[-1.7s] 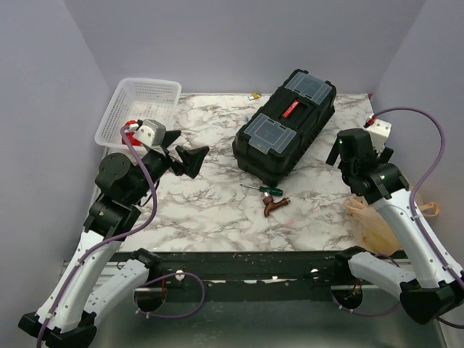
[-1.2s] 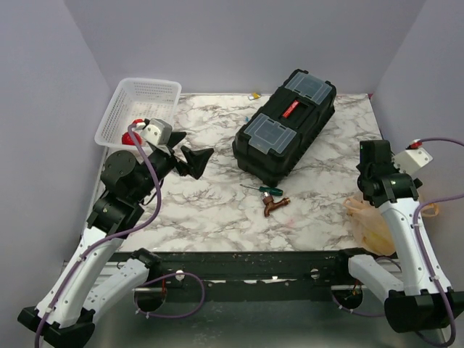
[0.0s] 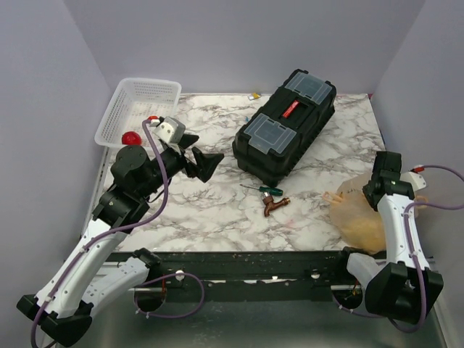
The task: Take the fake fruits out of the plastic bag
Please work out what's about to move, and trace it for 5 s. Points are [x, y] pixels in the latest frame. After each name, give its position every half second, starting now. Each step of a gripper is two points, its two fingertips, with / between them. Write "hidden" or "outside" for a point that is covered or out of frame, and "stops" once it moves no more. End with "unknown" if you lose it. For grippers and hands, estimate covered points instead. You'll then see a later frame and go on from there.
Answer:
translucent orange plastic bag: [362, 214] [346, 209] [333, 205] [323, 202] [317, 201] [318, 201] [318, 201] [318, 201] [318, 203] stops
robot's left gripper: [200, 137]/[224, 154] [205, 140]/[228, 156] [212, 142]/[234, 158] [229, 153]/[248, 170] [260, 176]/[274, 200] [303, 180]/[316, 202] [313, 178]/[325, 193] [313, 181]/[321, 190] [317, 188]/[317, 188] [323, 190]/[323, 190] [324, 188]/[324, 189]
robot's right gripper: [372, 197]/[374, 200] [352, 194]/[352, 194] [325, 188]/[325, 188] [319, 179]/[330, 186] [321, 188]/[334, 199] [331, 195]/[346, 208] [339, 200]/[352, 214] [339, 201]/[353, 215] [333, 200]/[347, 213] [330, 203]/[344, 215] [321, 198]/[339, 212]

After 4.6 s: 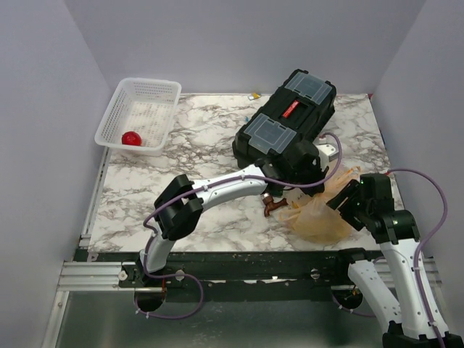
robot's left gripper: [323, 189]/[323, 190] [325, 190]/[325, 190] [325, 187]/[325, 187] [322, 168]/[322, 168] [316, 163]/[316, 163] [315, 169]/[315, 169] [317, 169]/[317, 169] [319, 169]/[319, 169] [323, 161]/[323, 161] [311, 165]/[317, 168] [296, 177]/[311, 191]
robot's right gripper: [330, 203]/[344, 215] [319, 198]/[338, 212] [330, 202]/[332, 203] [338, 207]/[338, 207] [350, 203]/[358, 210] [321, 188]/[336, 194] [321, 196]/[332, 202] [326, 197]/[327, 198] [318, 208]/[318, 208] [315, 208]/[315, 208] [317, 195]/[324, 198]

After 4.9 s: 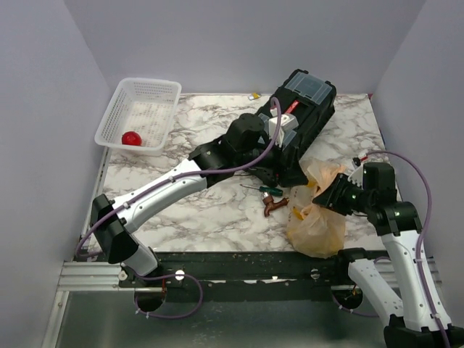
robot's left gripper: [293, 169]/[308, 181] [305, 200]/[322, 215] [316, 197]/[330, 208] [316, 198]/[326, 205] [320, 200]/[324, 203] [315, 206]/[316, 206] [300, 215]/[300, 215] stops
robot's right gripper: [314, 200]/[320, 202] [327, 186]/[336, 190] [327, 186]/[334, 190] [327, 187]/[332, 189] [326, 188]/[330, 190] [328, 189]/[328, 189] [336, 179]/[336, 179] [337, 163]/[344, 166] [332, 181]/[347, 188] [327, 186]/[327, 186] [362, 145]/[362, 145]

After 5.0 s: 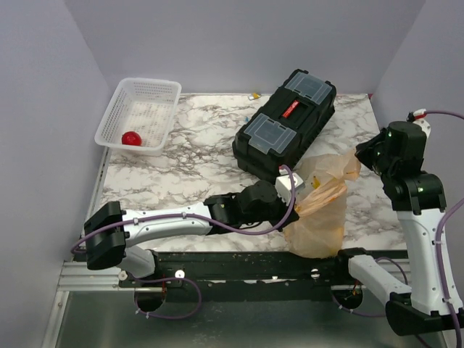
translucent orange plastic bag: [320, 206] [323, 203] [322, 204] [321, 204] [322, 202] [335, 186] [314, 192] [312, 192] [312, 191] stops
yellow fake lemon: hidden hidden hidden hidden hidden [348, 164] [317, 172] [317, 173] [317, 173] [317, 173] hidden
green fake fruit: hidden hidden hidden hidden hidden [331, 172] [302, 178] [301, 179] hidden hidden hidden
robot's left gripper: [299, 217]/[299, 217] [296, 202]/[304, 215] [322, 170]/[343, 199] [324, 176]/[334, 190] [297, 183]/[297, 183] [305, 179]/[305, 179] [311, 202]/[311, 202] [310, 210]/[310, 210] [312, 211]/[312, 212] [311, 215]/[310, 216] [318, 191]/[322, 222]
robot's right gripper: [361, 146]/[361, 146] [362, 133]/[362, 133] [358, 136]/[358, 136] [359, 138]/[359, 138] [369, 136]/[369, 136] [394, 110]/[394, 110] [351, 136]/[369, 144] [345, 151]/[372, 161] [327, 174]/[350, 183] [330, 170]/[333, 171] [341, 170]/[341, 170]

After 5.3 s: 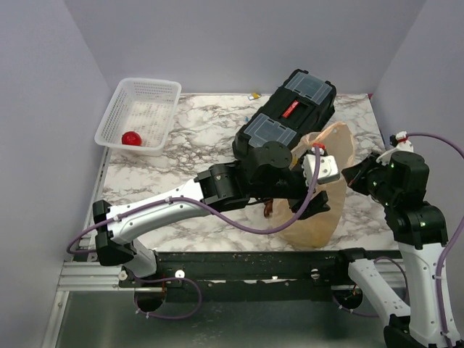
translucent orange plastic bag: [315, 187] [317, 191] [317, 195] [314, 200] [311, 203] [309, 205] [306, 206] [306, 208] stops
robot's left gripper: [323, 184]/[330, 207] [308, 234]/[308, 234] [297, 262]/[297, 262] [282, 249]/[282, 250] [277, 236]/[280, 261] [300, 196]/[308, 218] [311, 191]/[322, 201] [304, 205]/[313, 212] [297, 217]/[310, 232] [295, 221]/[303, 230] [304, 220]/[305, 220]
robot's right gripper: [344, 170]/[344, 170] [355, 172]/[355, 172] [351, 185]/[351, 185] [347, 192]/[347, 192] [342, 192]/[342, 192] [340, 195]/[340, 195] [339, 198]/[339, 198] [339, 198]/[339, 198] [339, 198]/[339, 198] [336, 202]/[336, 202] [335, 203]/[335, 203]

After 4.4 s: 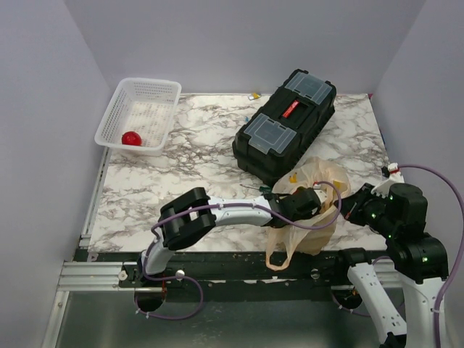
translucent orange plastic bag: [308, 210] [308, 210] [308, 208] [305, 210] [302, 213] [305, 215] [305, 213] [308, 208] [314, 202] [315, 196] [315, 190]
yellow fake lemon: hidden hidden [328, 182] [329, 189] [328, 191] [330, 193] [329, 193] [328, 190] [328, 186] [328, 182] [328, 176]
green fake fruit: hidden hidden hidden hidden hidden [309, 190] [308, 188] [308, 187] [309, 185] [310, 181] [311, 176]
red fake fruit cluster: hidden [310, 202] [307, 201] [303, 206] [301, 206] [302, 205] [303, 203] hidden hidden hidden [310, 194]
robot's left gripper: [294, 220]/[304, 231] [301, 222]/[302, 222] [314, 209]/[314, 209] [312, 208]/[312, 208] [309, 196]/[316, 202] [324, 164]/[335, 175] [296, 193]/[307, 214] [306, 212]/[316, 236] [306, 233]/[307, 235] [311, 228]/[313, 233] [293, 205]/[303, 223]
robot's right gripper: [336, 201]/[336, 201] [335, 203]/[335, 203] [335, 202]/[335, 202] [337, 216]/[337, 216] [337, 222]/[337, 222] [325, 238]/[328, 240] [327, 201]/[348, 209] [337, 178]/[363, 187] [355, 156]/[355, 156] [360, 137]/[360, 137] [328, 156]/[353, 169]

